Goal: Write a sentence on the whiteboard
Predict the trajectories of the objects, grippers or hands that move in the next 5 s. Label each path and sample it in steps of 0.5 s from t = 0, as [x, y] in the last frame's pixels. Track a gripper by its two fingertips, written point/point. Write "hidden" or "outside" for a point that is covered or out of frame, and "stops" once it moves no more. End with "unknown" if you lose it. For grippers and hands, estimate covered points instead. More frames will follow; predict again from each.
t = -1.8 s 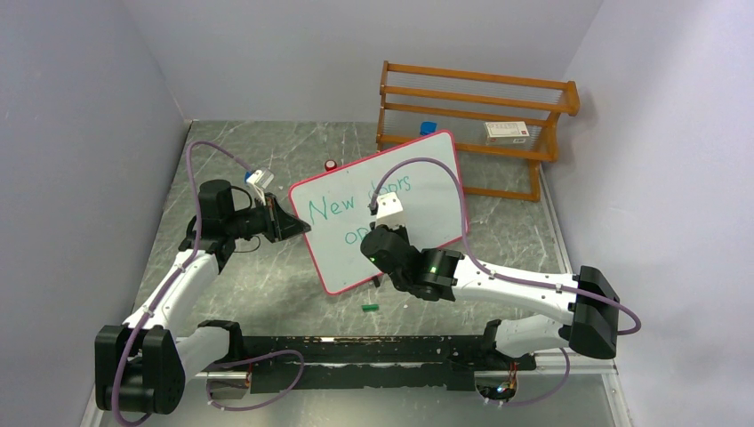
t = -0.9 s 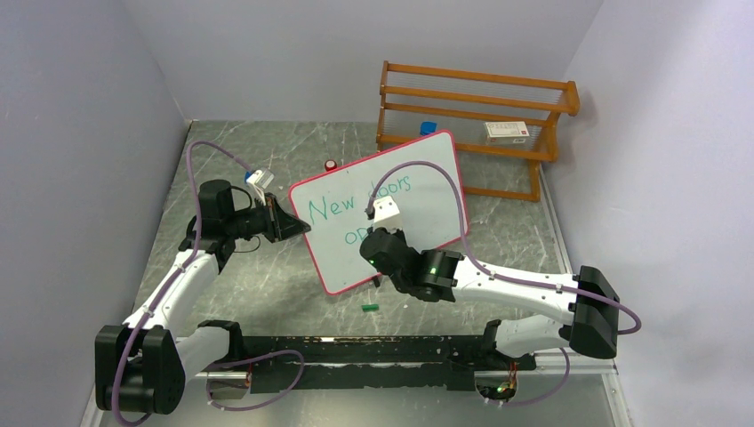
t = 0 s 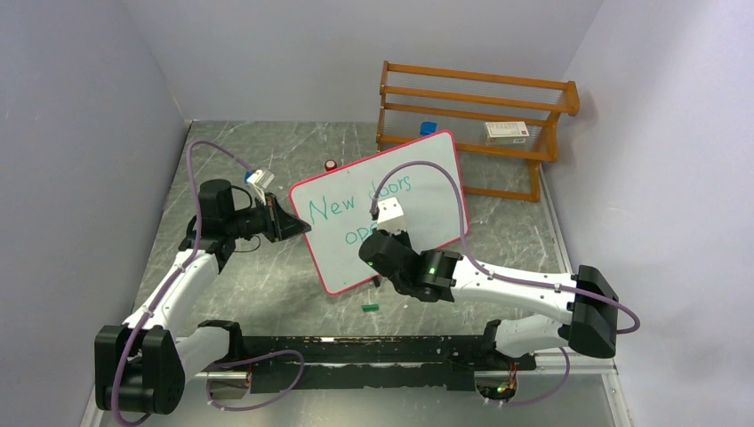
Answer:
robot's right gripper: [385, 243]/[388, 242] [390, 238]/[392, 237] [388, 233]/[391, 232] [388, 233]/[390, 232] [391, 238]/[393, 237] [392, 240]/[394, 239] [391, 237]/[393, 237] [391, 233]/[393, 232] [395, 231]/[397, 230] stops

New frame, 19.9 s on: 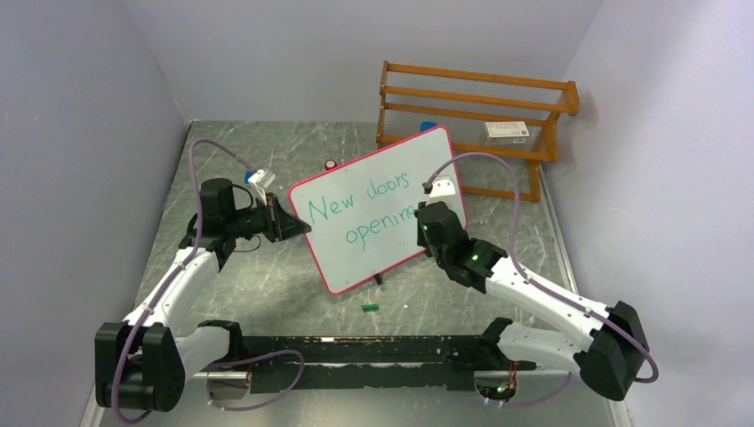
white marker pen: [421, 221] [421, 220] [421, 222] [423, 227] [423, 231] [421, 235] [423, 230] [429, 224] [433, 219] [434, 216] [444, 218]
robot's right gripper: [421, 220]/[424, 219] [420, 218]/[422, 217] [421, 222]/[423, 222] [423, 230]/[425, 229] [424, 235]/[426, 235] [420, 237]/[423, 237] [419, 230]/[422, 230] [432, 223]/[434, 223] [430, 218]/[433, 218] [429, 216]/[431, 216] [443, 217]/[445, 217]

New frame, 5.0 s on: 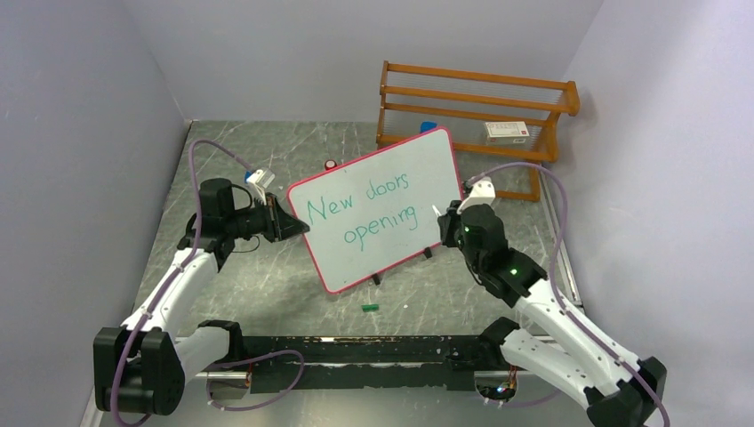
white marker pen: [443, 218] [458, 217] [470, 216] [475, 217] [480, 217] [485, 218] [487, 218] [488, 217] [488, 217] [484, 217] [466, 219]
robot's left gripper: [306, 226]/[307, 227] [289, 210]/[301, 215] [284, 207]/[307, 221] [336, 243]/[357, 267] [360, 281]/[373, 306] [366, 296]/[371, 310] [371, 302]/[374, 312] [373, 304]/[375, 313] [372, 308]/[373, 313] [362, 304]/[363, 307] [360, 260]/[361, 264]
robot's right gripper: [442, 217]/[444, 217] [458, 214]/[460, 214] [470, 214]/[473, 214] [475, 216]/[478, 216] [482, 217]/[485, 217] [486, 218]/[489, 218] [488, 217]/[491, 217] [489, 217]/[492, 217] [489, 217]/[492, 217] [488, 217]/[491, 217] [467, 216]/[470, 216]

